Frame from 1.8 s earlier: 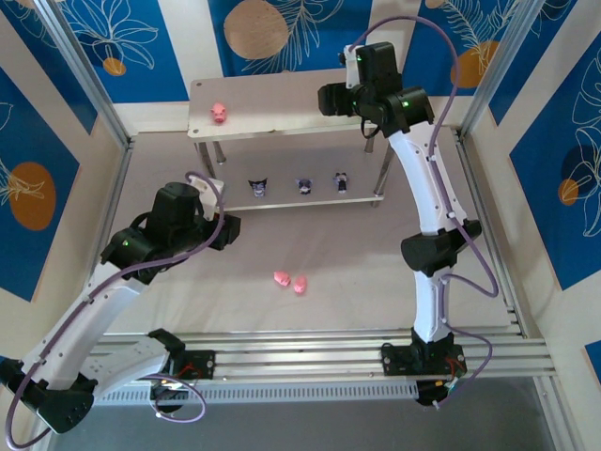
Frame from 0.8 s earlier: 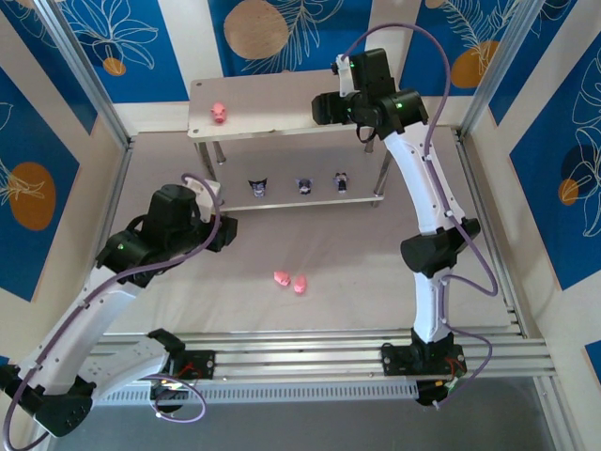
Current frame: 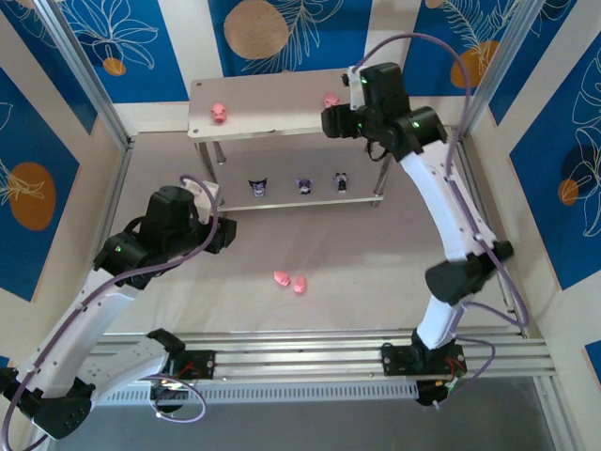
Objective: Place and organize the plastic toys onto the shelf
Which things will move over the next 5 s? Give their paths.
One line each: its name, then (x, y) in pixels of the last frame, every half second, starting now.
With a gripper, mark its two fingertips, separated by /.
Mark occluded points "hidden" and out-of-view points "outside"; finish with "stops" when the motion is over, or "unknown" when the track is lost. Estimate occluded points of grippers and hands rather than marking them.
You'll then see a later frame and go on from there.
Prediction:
robot's left gripper: (218, 219)/(234, 224) (243, 259)/(256, 264) (264, 270)/(276, 273) (266, 286)/(272, 287) (264, 284)/(271, 285) (271, 269)/(278, 270) (270, 252)/(283, 255) (278, 268)/(291, 270) (281, 275)/(294, 278) (293, 273)/(294, 274) (289, 266)/(289, 267)
robot's right gripper: (329, 118)/(357, 113) (367, 173)/(396, 167) (346, 225)/(371, 220) (343, 229)/(368, 224) (348, 228)/(372, 223) (350, 227)/(375, 223) (351, 227)/(376, 224) (349, 227)/(374, 223) (355, 227)/(379, 224) stops

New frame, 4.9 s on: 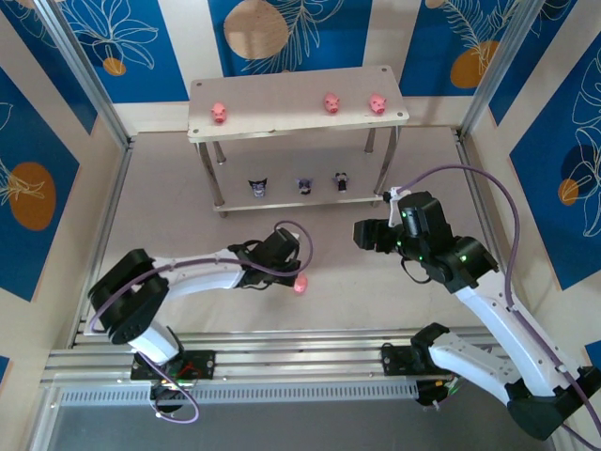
pink toy pig: hidden (280, 225) (282, 122) (293, 105) stops
robot's left gripper: (292, 271)/(292, 271) (276, 226)/(276, 226) (278, 122)/(278, 122) (288, 113)/(289, 113) (286, 112)/(286, 112) (286, 113)/(286, 113) (285, 108)/(287, 109) (283, 108)/(289, 108) (280, 106)/(289, 106) (255, 86)/(265, 89) (208, 196)/(218, 199)
robot's right gripper: (358, 227)/(382, 225) (358, 225)/(382, 223) (351, 221)/(375, 220) (351, 221)/(374, 219) (350, 220)/(373, 218) (350, 218)/(373, 217) (351, 217)/(375, 216) (353, 216)/(376, 215) (352, 217)/(375, 216) (342, 237)/(364, 232) (311, 283)/(334, 277)

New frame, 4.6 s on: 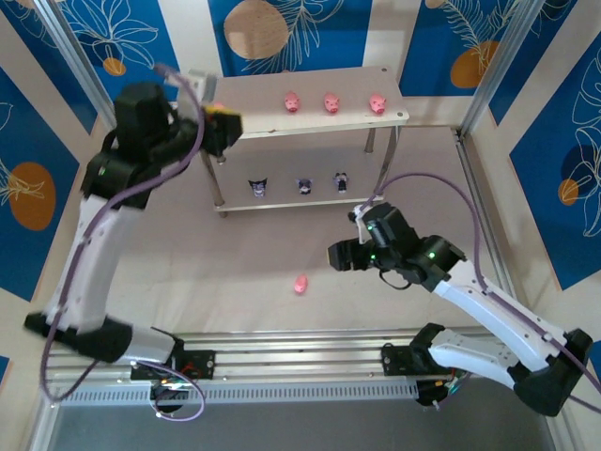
pink toy pig: (300, 285) hidden hidden hidden hidden hidden (286, 174) (265, 113) (261, 109) (260, 111) (256, 110)
robot's left gripper: (231, 113)/(242, 116) (202, 205)/(213, 207) (197, 204)/(212, 208) (196, 203)/(211, 208) (192, 202)/(209, 207) (190, 203)/(207, 208) (189, 197)/(207, 202) (196, 189)/(213, 194) stops
robot's right gripper: (332, 253)/(354, 248) (304, 291)/(327, 285) (288, 289)/(309, 284) (292, 287)/(308, 284) (301, 281)/(302, 281) (295, 260)/(296, 260) (294, 164)/(295, 164) (266, 114)/(267, 114) (263, 117)/(263, 117) (261, 116)/(262, 116) (258, 116)/(258, 116)

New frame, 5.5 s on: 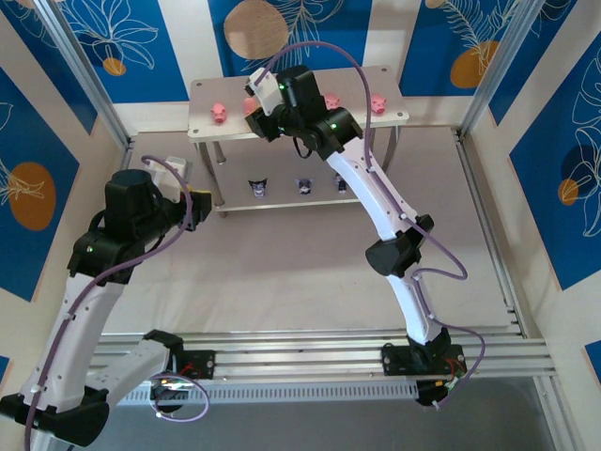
robot's left gripper: (191, 189)/(208, 193) (190, 189)/(206, 193) (189, 190)/(206, 194) (194, 163)/(212, 168) (214, 83)/(221, 85) (232, 101)/(236, 102) (235, 101)/(239, 102) (239, 103)/(244, 104) (241, 100)/(245, 101) (217, 121)/(219, 122) (221, 132)/(223, 132)
robot's right gripper: (251, 117)/(259, 110) (250, 115)/(262, 106) (247, 108)/(261, 99) (240, 93)/(257, 82) (316, 106)/(337, 98) (366, 124)/(388, 117) (369, 128)/(390, 122) (371, 130)/(392, 125) (376, 131)/(398, 126) (381, 139)/(402, 133) (381, 139)/(402, 134)

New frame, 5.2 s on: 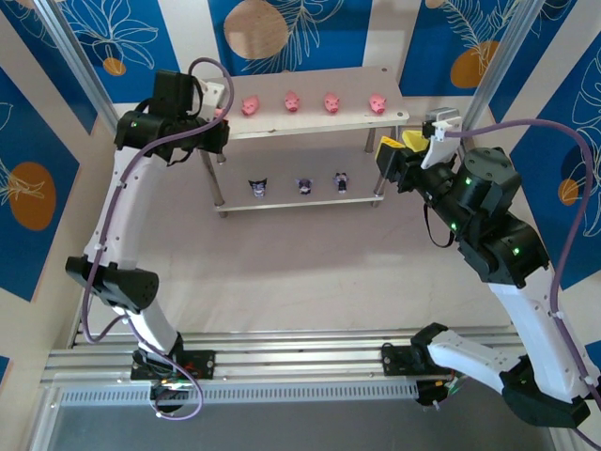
robot's left gripper: (224, 133)/(226, 134) (222, 125)/(224, 126) (217, 121)/(219, 121) (216, 117)/(219, 118) (217, 114)/(220, 115) (206, 93)/(213, 94) (232, 101)/(236, 101) (243, 104)/(247, 105) stops

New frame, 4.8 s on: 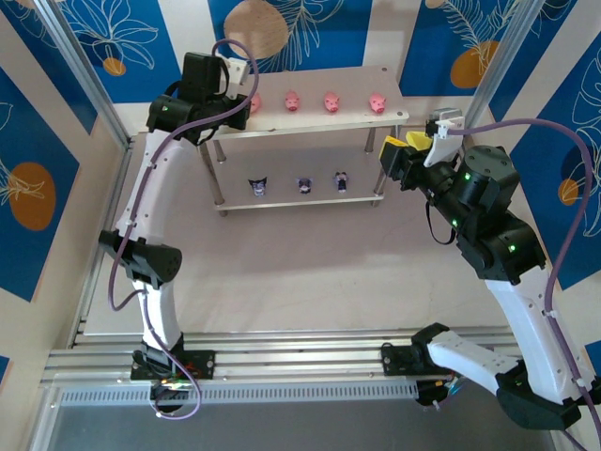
robot's left gripper: (243, 106)/(247, 107) (248, 106)/(254, 107) (245, 102)/(256, 105) (243, 100)/(259, 103) (247, 105)/(262, 108) (249, 105)/(263, 109) (251, 106)/(265, 109) (251, 106)/(262, 108) (249, 104)/(257, 106) (248, 102)/(258, 104) (249, 103)/(263, 105)
robot's right gripper: (388, 139)/(409, 135) (391, 140)/(412, 136) (392, 141)/(414, 137) (394, 141)/(417, 137) (396, 141)/(419, 137) (396, 143)/(419, 138) (398, 144)/(421, 140) (402, 145)/(425, 141) (404, 144)/(427, 140) (405, 144)/(428, 140) (409, 145)/(433, 141)

